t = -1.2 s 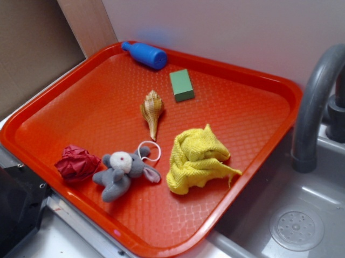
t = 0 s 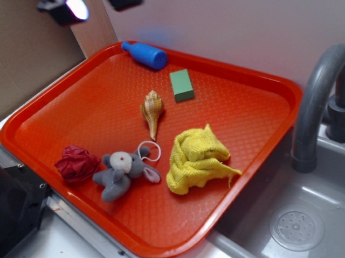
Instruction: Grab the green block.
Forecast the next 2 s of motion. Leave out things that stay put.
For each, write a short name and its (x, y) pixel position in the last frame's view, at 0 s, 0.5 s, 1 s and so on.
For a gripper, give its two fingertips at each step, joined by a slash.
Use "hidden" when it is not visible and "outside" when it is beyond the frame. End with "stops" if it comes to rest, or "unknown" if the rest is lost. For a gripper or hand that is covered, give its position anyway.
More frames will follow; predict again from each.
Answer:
green block: (182, 85) (182, 85) (181, 86) (179, 86) (162, 92)
tan spiral seashell: (153, 111) (153, 111) (153, 111) (153, 111) (143, 118)
black robot gripper: (78, 21)/(120, 9) (124, 57)/(163, 49) (154, 81)/(190, 76) (163, 83)/(189, 79) (154, 83)/(177, 87)

